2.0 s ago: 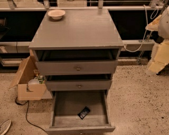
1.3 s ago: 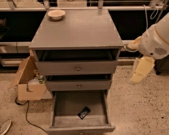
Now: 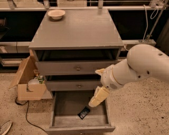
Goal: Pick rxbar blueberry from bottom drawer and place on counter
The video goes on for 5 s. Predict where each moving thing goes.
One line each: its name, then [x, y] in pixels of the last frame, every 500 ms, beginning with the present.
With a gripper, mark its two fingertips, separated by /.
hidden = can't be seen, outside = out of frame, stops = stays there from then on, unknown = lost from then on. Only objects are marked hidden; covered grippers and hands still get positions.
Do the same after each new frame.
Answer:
robot gripper: [96, 71]/[90, 105] [92, 78]/[87, 110] [88, 86]/[84, 115] [84, 93]/[82, 120] [82, 95]/[81, 121] [84, 95]/[86, 118] [87, 95]/[91, 116] [87, 95]/[90, 116] [88, 96]/[90, 116] [88, 97]/[90, 116] [87, 98]/[90, 117]

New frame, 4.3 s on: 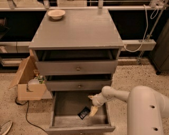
robot gripper: [88, 96]/[90, 116] [87, 97]/[90, 117] [87, 98]/[90, 117] [84, 100]/[89, 118] [82, 102]/[87, 119] [82, 103]/[86, 121] [81, 105]/[86, 122] [81, 106]/[84, 121] [81, 109]/[83, 119] [81, 112]/[83, 118] [82, 111]/[84, 118]

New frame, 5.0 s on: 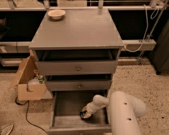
dark blue RXBAR snack bar: [86, 114] [89, 111] [90, 109] [89, 108] [88, 106] [89, 103] [91, 98] [94, 93] [94, 90] [94, 79] [93, 58]
robot gripper: [82, 111]/[84, 118] [85, 107]/[86, 115] [85, 106]/[87, 113] [85, 105]/[87, 113] [84, 103]/[86, 111] [84, 99]/[86, 108] [86, 93]/[87, 103] [88, 88]/[89, 98] [88, 84]/[89, 95] [87, 74]/[88, 85] [87, 52]/[86, 64]

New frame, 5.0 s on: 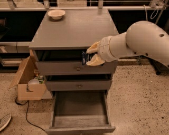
dark blue RXBAR snack bar: [93, 58] [92, 54] [93, 44] [96, 33] [99, 27] [97, 26] [92, 25] [87, 24] [87, 26] [86, 29] [85, 31]
robot gripper: [87, 52]/[86, 64] [86, 47]/[85, 59] [88, 37]/[86, 47] [92, 26]/[89, 35] [96, 20]/[92, 28] [93, 19]/[91, 26] [88, 19]/[86, 25] [84, 19]/[81, 24] [84, 19]/[81, 24] [84, 20]/[81, 25] [84, 20]/[80, 26]

